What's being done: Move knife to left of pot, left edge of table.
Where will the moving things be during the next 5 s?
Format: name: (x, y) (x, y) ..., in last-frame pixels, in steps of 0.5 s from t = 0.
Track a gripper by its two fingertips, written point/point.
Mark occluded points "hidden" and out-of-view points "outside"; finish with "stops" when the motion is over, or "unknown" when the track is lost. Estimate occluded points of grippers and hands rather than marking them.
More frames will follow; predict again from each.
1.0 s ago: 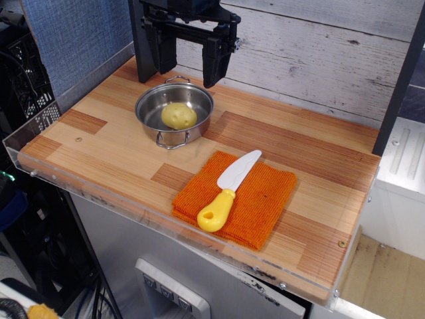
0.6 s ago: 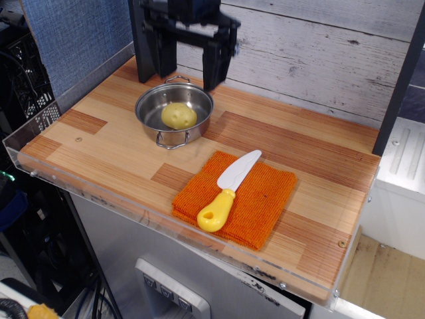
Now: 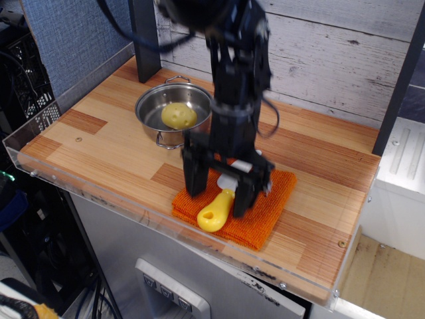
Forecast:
toy knife with yellow handle: (228, 191) (227, 191) (226, 192) (224, 192) (222, 192) (207, 170) (192, 148) (164, 128) (85, 119) (74, 121) (88, 125)
black robot gripper: (195, 195)/(240, 215) (195, 207)/(237, 228) (196, 208)/(232, 227) (196, 208)/(228, 225) (197, 208)/(223, 224) (181, 187)/(207, 202) (165, 166)/(190, 179) (137, 147)/(161, 159) (61, 136)/(82, 147) (52, 132)/(73, 142) (62, 119)/(96, 133)

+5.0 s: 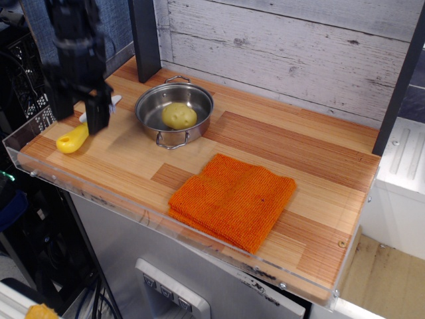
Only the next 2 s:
black robot gripper: (62, 119)/(96, 133) (62, 48)/(106, 63) (108, 37)/(155, 52) (124, 50)/(170, 65) (106, 48)/(153, 62)

